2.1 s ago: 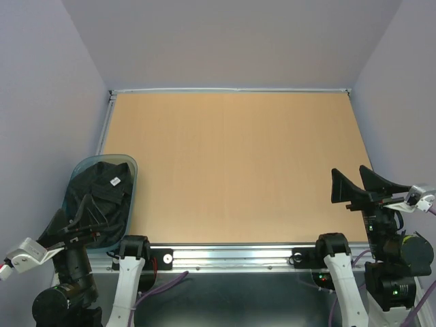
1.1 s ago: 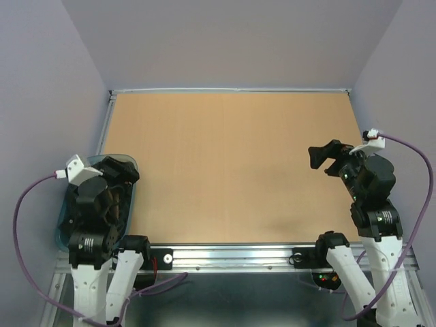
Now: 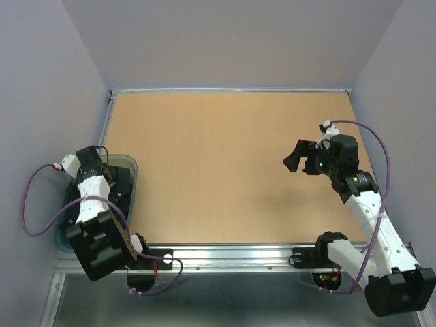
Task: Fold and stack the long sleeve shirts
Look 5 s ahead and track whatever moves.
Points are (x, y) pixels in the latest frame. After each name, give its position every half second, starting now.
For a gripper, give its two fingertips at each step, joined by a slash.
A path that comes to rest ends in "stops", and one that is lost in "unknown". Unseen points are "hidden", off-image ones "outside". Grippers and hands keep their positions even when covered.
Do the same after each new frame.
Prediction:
dark pinstriped long sleeve shirt: (99, 203) (98, 198) (97, 167) (131, 82) (198, 92) (215, 155) (221, 152) (223, 153) (220, 152) (216, 150) (220, 152)
robot's left gripper: (92, 198)/(105, 179) (102, 189)/(102, 189) (73, 119)/(73, 119) outside (213, 30)/(216, 29) (229, 143)/(251, 148) (163, 159)/(183, 151) (140, 169)/(159, 158) (138, 176)/(157, 165) stops
robot's right gripper: (283, 160)/(303, 161) (283, 161)/(302, 162) (279, 163)/(298, 163) (278, 163)/(297, 162) (285, 159)/(306, 159) (285, 156)/(306, 157) (259, 158)/(275, 157) (210, 159)/(222, 148) (178, 169)/(187, 154) (185, 156)/(185, 156) (199, 100)/(199, 100)

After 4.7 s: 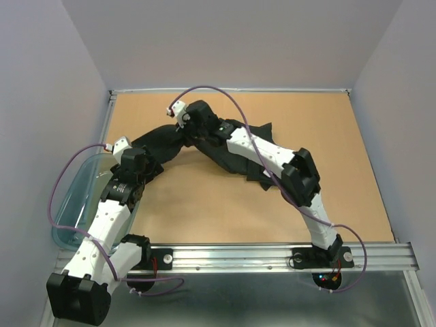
dark pinstriped long sleeve shirt: (215, 150) (224, 154) (223, 160) (221, 162) (221, 162) (223, 159) (228, 150) (224, 158) (223, 159) (230, 158) (235, 158)
robot's left gripper: (137, 177)/(156, 165) (137, 175)/(155, 163) (150, 165)/(168, 155) (191, 158)/(207, 153) (204, 155)/(212, 151) (202, 146)/(202, 146) (208, 166)/(208, 166) (190, 170)/(207, 162) (173, 171)/(188, 160) (166, 166)/(180, 155) (175, 166)/(191, 158)
robot's right gripper: (186, 135)/(186, 135) (209, 126)/(209, 126) (227, 196)/(238, 181) (263, 156)/(277, 158) (257, 165)/(268, 167) (262, 160)/(262, 160) (274, 102)/(290, 105) (257, 162)/(271, 169) (246, 162)/(255, 172) (260, 164)/(260, 164) (285, 167)/(285, 167)

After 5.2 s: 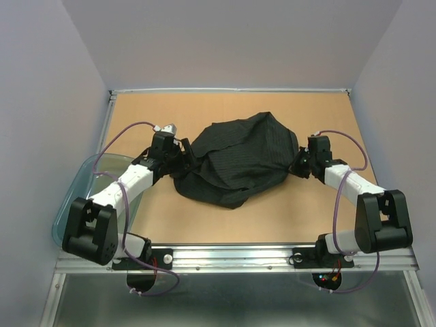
dark pinstriped long sleeve shirt: (236, 159) (237, 160) (237, 161) (237, 161) (235, 155) (238, 155) (238, 155) (238, 155) (242, 146) (233, 139) (245, 85)
robot's left gripper: (179, 166)/(196, 161) (173, 163)/(189, 159) (170, 162)/(186, 158) (176, 158)/(176, 158) (154, 67)/(174, 61) (172, 147)/(189, 142) (179, 156)/(193, 152) (186, 154)/(186, 154) (154, 135)/(154, 135) (151, 96)/(151, 96) (132, 51)/(132, 51)
robot's right gripper: (285, 170)/(285, 170) (286, 168)/(286, 168) (286, 169)/(286, 169) (286, 167)/(286, 167) (287, 169)/(287, 169) (290, 173)/(290, 173) (291, 173)/(291, 173) (292, 173)/(292, 173) (316, 159)/(316, 159) (313, 135)/(313, 135) (342, 64)/(342, 64)

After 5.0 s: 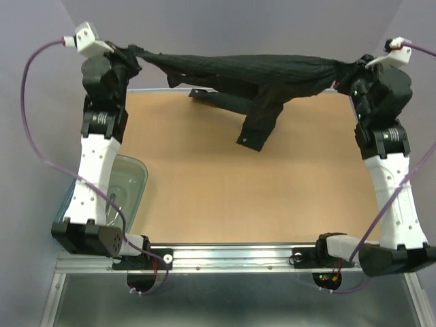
dark pinstriped long sleeve shirt: (245, 85) (238, 132) (237, 142) (237, 144) (237, 144) (237, 142) (237, 143) (237, 140) (237, 142) stops
robot's left gripper: (132, 51)/(132, 51) (151, 166)/(163, 158) (165, 158)/(181, 151) (202, 174)/(220, 173) (207, 171)/(224, 169) (201, 161)/(217, 156) (170, 164)/(186, 154) (165, 169)/(182, 161) (171, 171)/(188, 163) (198, 168)/(216, 165) (195, 170)/(213, 168)
robot's right gripper: (342, 64)/(342, 64) (309, 163)/(320, 170) (294, 167)/(309, 173) (279, 193)/(294, 197) (278, 198)/(294, 202) (280, 199)/(297, 202) (288, 191)/(288, 191) (287, 142)/(291, 144) (285, 151)/(296, 153) (259, 203)/(270, 201) (261, 198)/(274, 192)

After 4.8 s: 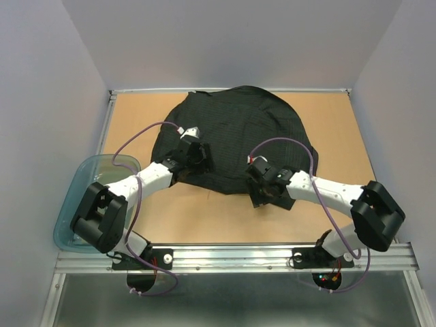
dark pinstriped long sleeve shirt: (237, 144) (234, 142) (231, 139) (230, 134) (230, 135) (230, 135) (230, 137) (230, 140) (230, 142) (230, 144) (230, 146)
robot's left gripper: (197, 169)/(214, 166) (194, 172)/(212, 170) (212, 172)/(230, 176) (228, 175)/(245, 181) (227, 161)/(245, 169) (240, 155)/(254, 164) (249, 164)/(249, 164) (249, 150)/(249, 150) (237, 162)/(237, 162) (233, 170)/(233, 170) (232, 174)/(232, 174)
robot's right gripper: (256, 202)/(269, 198) (265, 195)/(268, 194) (256, 167)/(256, 167) (254, 159)/(254, 159) (251, 159)/(251, 159) (252, 158)/(252, 158) (256, 156)/(259, 155) (265, 167)/(279, 165) (275, 174)/(288, 175) (281, 177)/(286, 179) (289, 147)/(294, 150)

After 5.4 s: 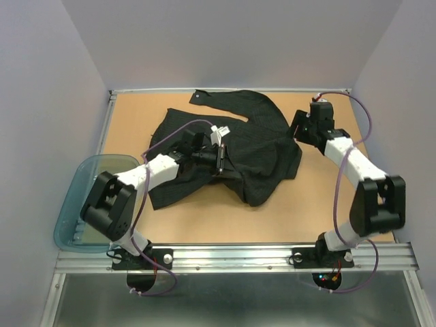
dark pinstriped long sleeve shirt: (229, 149) (228, 145) (228, 145) (228, 145) (228, 148) (230, 158) (230, 163) (233, 162) (243, 158) (252, 155) (252, 155)
robot's left gripper: (241, 176)/(241, 176) (241, 141)/(252, 139) (203, 140)/(217, 138) (190, 155)/(204, 152) (191, 154)/(204, 151) (189, 151)/(202, 148) (184, 149)/(198, 146) (185, 145)/(198, 142) (184, 141)/(197, 138) (173, 168)/(186, 162) (174, 196)/(184, 189)
robot's right gripper: (286, 134)/(299, 137) (243, 182)/(254, 176) (240, 189)/(250, 182) (243, 190)/(247, 187) (248, 182)/(248, 182) (250, 200)/(253, 196) (269, 173)/(284, 171) (279, 173)/(290, 176) (305, 144)/(316, 151) (302, 144)/(318, 155) (301, 157)/(317, 168)

